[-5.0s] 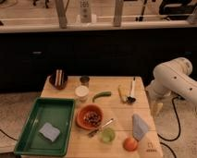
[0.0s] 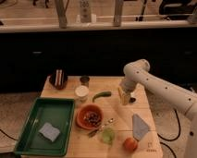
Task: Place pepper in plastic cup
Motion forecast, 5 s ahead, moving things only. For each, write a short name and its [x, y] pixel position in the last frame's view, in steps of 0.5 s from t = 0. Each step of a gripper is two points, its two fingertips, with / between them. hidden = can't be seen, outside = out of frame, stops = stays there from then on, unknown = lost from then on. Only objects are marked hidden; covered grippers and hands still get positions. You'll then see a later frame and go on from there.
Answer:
robot's right gripper: [124, 105]/[120, 88] [121, 105]/[117, 88] [118, 105]/[115, 89] [116, 106]/[112, 90] [114, 107]/[110, 91] [113, 107]/[109, 92] [113, 108]/[109, 92] [113, 108]/[109, 93] [113, 107]/[110, 94] [113, 105]/[111, 96] [114, 102]/[114, 100]

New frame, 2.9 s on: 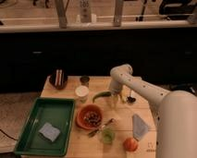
robot's right gripper: [112, 108]/[109, 92] [113, 108]/[109, 93] [113, 108]/[110, 94] [114, 106]/[111, 95] [114, 102]/[114, 100] [117, 99]/[116, 98] [119, 104]/[116, 94] [121, 106]/[117, 91] [123, 106]/[119, 93] [119, 107]/[115, 91] [115, 108]/[110, 92]

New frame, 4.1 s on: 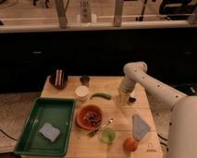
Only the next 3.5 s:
green pepper: [101, 96] [101, 96] [101, 96] [101, 96] [103, 97] [105, 98] [108, 97] [109, 95]
robot's right gripper: [123, 107]/[119, 92] [119, 107]/[114, 91] [114, 108]/[109, 92] [110, 108]/[105, 93] [106, 105]/[102, 95] [107, 99]/[106, 98] [111, 97]/[110, 96] [113, 96]/[113, 96]

